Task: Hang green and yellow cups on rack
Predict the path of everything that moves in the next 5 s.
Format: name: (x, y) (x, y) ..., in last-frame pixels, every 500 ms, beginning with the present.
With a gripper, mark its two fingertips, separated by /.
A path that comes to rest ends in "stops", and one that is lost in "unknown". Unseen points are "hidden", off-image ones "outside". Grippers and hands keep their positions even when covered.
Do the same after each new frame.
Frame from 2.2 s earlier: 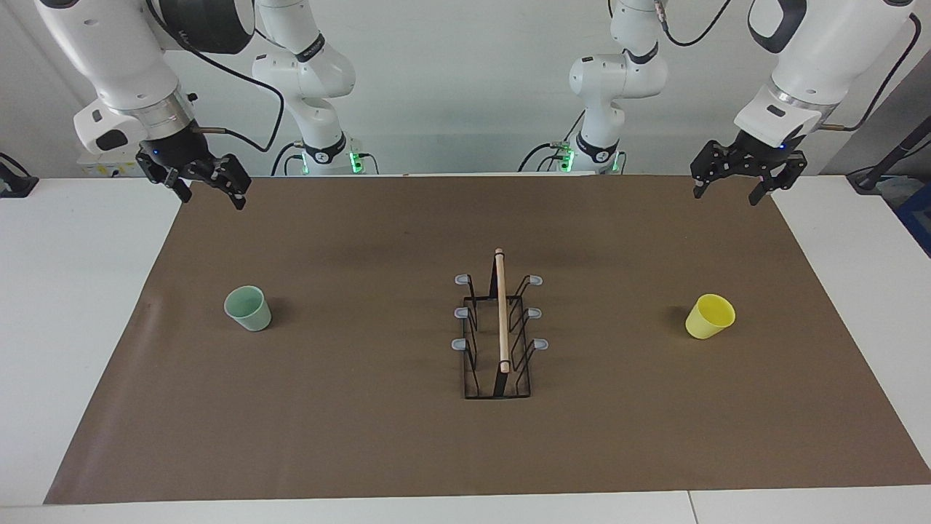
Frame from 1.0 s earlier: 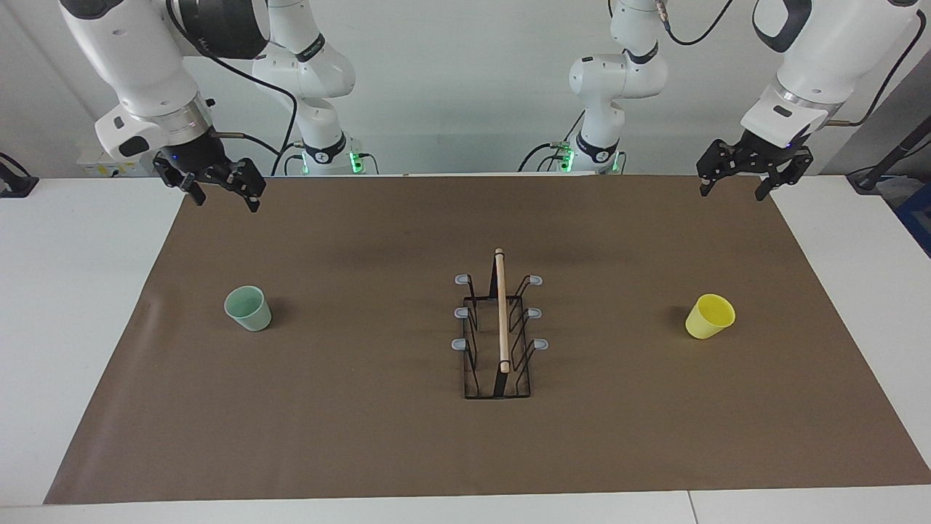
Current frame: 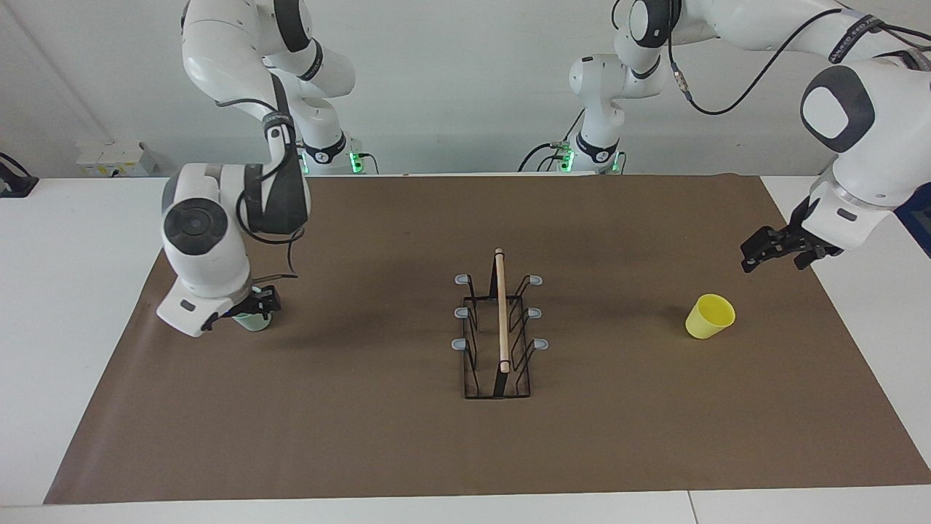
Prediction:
green cup: (247, 307) (247, 307) (247, 307) (246, 307) (245, 307) (243, 306) (241, 306) (241, 304) (254, 298) (300, 285) (339, 256)
yellow cup: (710, 316) (710, 316) (710, 316) (710, 316) (709, 316) (706, 318) (704, 319) (704, 319) (704, 319) (701, 321) (689, 327)
robot's left gripper: (758, 280)/(802, 271) (765, 310)/(784, 284) (777, 346)/(766, 308) (759, 337)/(736, 302) (736, 329)/(710, 296) (724, 336)/(696, 304) (718, 340)/(690, 308) (739, 332)/(709, 300) (729, 342)/(698, 312) (716, 345)/(684, 315) (702, 353)/(671, 323)
robot's right gripper: (227, 331)/(272, 312) (250, 344)/(271, 309) (260, 339)/(271, 304) (259, 334)/(266, 299) (258, 329)/(262, 295) (252, 327)/(256, 295) (241, 330)/(244, 303) (232, 327)/(240, 304) (241, 315)/(259, 292) (291, 304)/(315, 282) (330, 276)/(358, 252)

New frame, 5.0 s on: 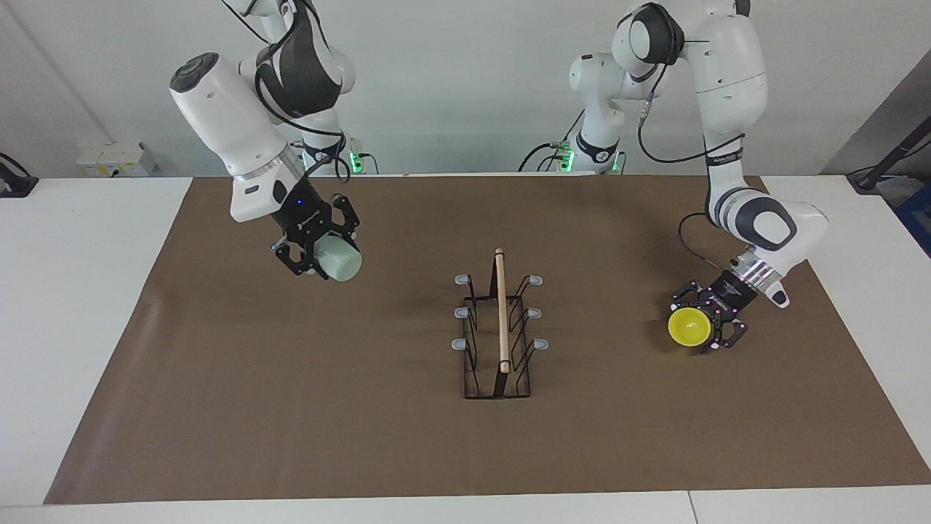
green cup: (336, 258) (370, 242) (413, 225) (424, 227) (446, 242) (452, 250) (457, 251) (463, 256) (464, 259) (467, 261) (471, 264)
yellow cup: (691, 326) (669, 341) (678, 337) (683, 315) (651, 294) (602, 286) (561, 275) (535, 264) (531, 267) (528, 275) (529, 288)
robot's left gripper: (703, 352)/(671, 323) (686, 354)/(664, 334) (701, 350)/(676, 330) (708, 323)/(688, 303) (673, 307)/(669, 289) (619, 300)/(629, 282) (558, 283)/(576, 269) (540, 273)/(559, 260) (534, 275)/(553, 263) (530, 276)/(549, 264) (522, 274)/(549, 256)
robot's right gripper: (326, 278)/(354, 254) (370, 265)/(394, 235) (414, 253)/(438, 222) (430, 252)/(452, 223) (450, 263)/(470, 234) (453, 270)/(474, 243) (457, 270)/(478, 243) (465, 274)/(485, 247) (464, 279)/(484, 254) (465, 279)/(485, 254) (472, 283)/(492, 258)

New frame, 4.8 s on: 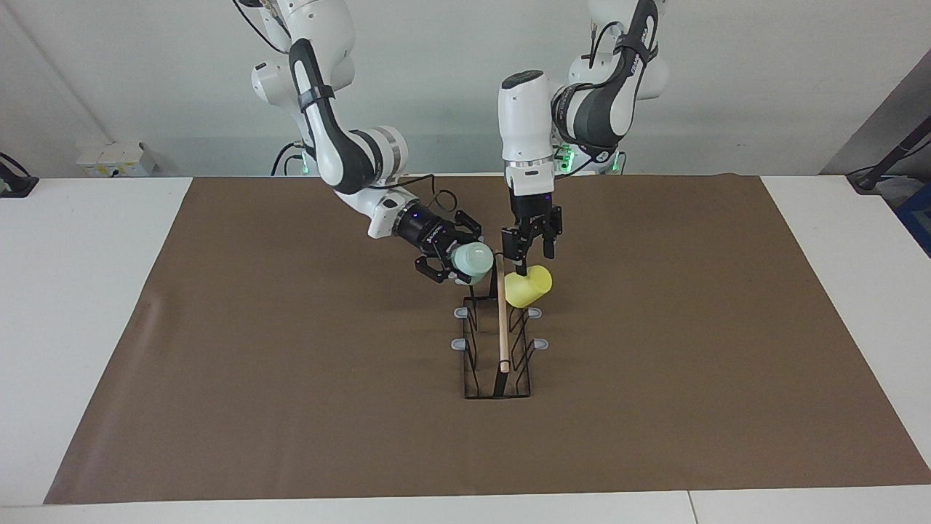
green cup: (471, 262) (471, 268) (471, 278) (465, 289) stops
robot's left gripper: (525, 275)/(548, 260) (531, 273)/(557, 255) (567, 269)/(601, 251) (637, 240)/(683, 232) (688, 220)/(740, 220) (710, 202)/(763, 205) (699, 197)/(752, 200) stops
robot's right gripper: (472, 280)/(492, 255) (474, 287)/(492, 262) (471, 298)/(491, 271) (462, 300)/(488, 267) (436, 287)/(468, 257) (369, 290)/(406, 264) (299, 308)/(337, 283) (264, 315)/(303, 289) (218, 295)/(264, 270) (201, 241)/(257, 232) (197, 201)/(247, 204)

